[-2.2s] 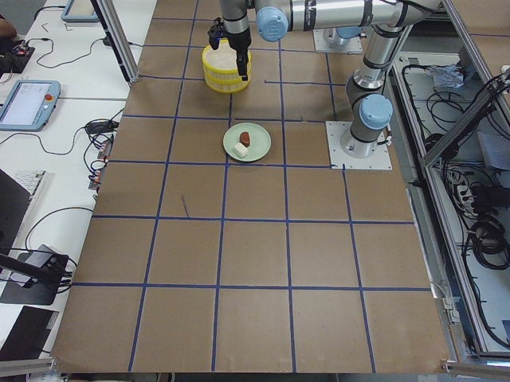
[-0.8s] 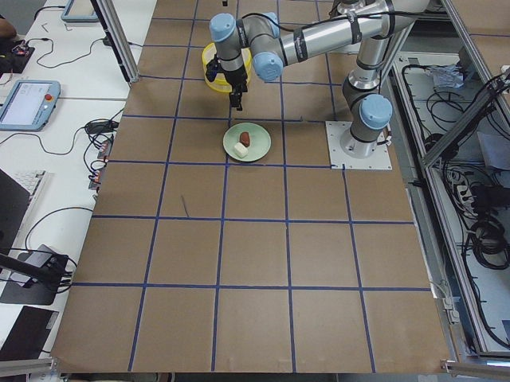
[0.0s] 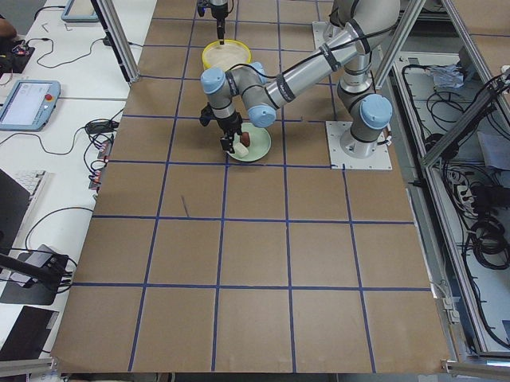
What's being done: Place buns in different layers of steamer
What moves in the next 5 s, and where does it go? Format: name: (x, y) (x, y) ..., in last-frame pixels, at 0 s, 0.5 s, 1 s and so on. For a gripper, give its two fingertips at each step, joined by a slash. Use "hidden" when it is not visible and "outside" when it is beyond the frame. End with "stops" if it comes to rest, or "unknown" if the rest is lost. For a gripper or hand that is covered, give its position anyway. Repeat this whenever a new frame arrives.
white bun: (240, 150) (240, 150) (239, 148) (233, 141) (227, 135) (222, 103) (217, 71) stops
yellow steamer layer with white liner: (226, 60) (223, 60) (222, 53) (222, 36) (222, 19) (221, 15) (221, 14) (221, 14) (219, 18) (217, 26) (214, 35)
robot's left gripper: (234, 152)/(241, 136) (236, 155)/(243, 139) (238, 156)/(244, 142) (241, 154)/(243, 147) (231, 141)/(232, 140) (223, 92)/(223, 91) (218, 67)/(218, 66) (219, 65)/(219, 61) (219, 70)/(221, 56) (224, 102)/(230, 90) (241, 129)/(248, 116)
robot's right gripper: (222, 45)/(223, 35) (224, 48)/(225, 45) (227, 36)/(228, 35) (227, 5)/(227, 4) (223, 2)/(223, 1) (223, 2)/(223, 1) (223, 3)/(223, 2) (223, 3)/(223, 2) (223, 3)/(223, 2) (222, 5)/(222, 3) (220, 19)/(221, 18)

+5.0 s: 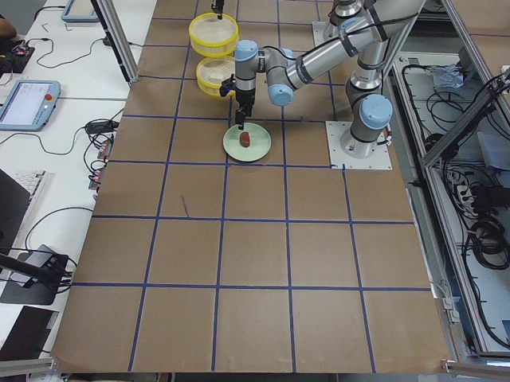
brown bun: (245, 138) (245, 138) (245, 138) (244, 136) (243, 130) (241, 122) (232, 99) (224, 75) (217, 57) (210, 65) (208, 67)
yellow steamer layer with white liner: (214, 35) (215, 53) (216, 59) (217, 63) (220, 63) stops
robot's left gripper: (242, 129)/(249, 117) (249, 144)/(256, 131) (249, 146)/(254, 133) (250, 142)/(251, 139) (250, 133)/(250, 132) (247, 125)/(247, 124) (238, 109)/(238, 108) (232, 79)/(232, 78) (224, 60)/(224, 59) (223, 60)/(224, 53) (219, 57)/(222, 40)
robot's right gripper: (220, 20)/(221, 19) (222, 39)/(223, 38) (224, 46)/(224, 45) (225, 48)/(225, 47) (227, 48)/(228, 47) (228, 49)/(229, 47) (223, 46)/(228, 35) (225, 3)/outside outside outside outside

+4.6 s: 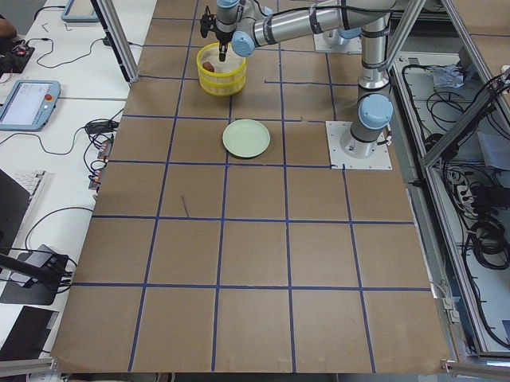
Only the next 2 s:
robot's left gripper: (222, 61)/(224, 51) (219, 56)/(222, 40) (227, 57)/(229, 41) (239, 58)/(241, 42) (241, 69)/(244, 54)

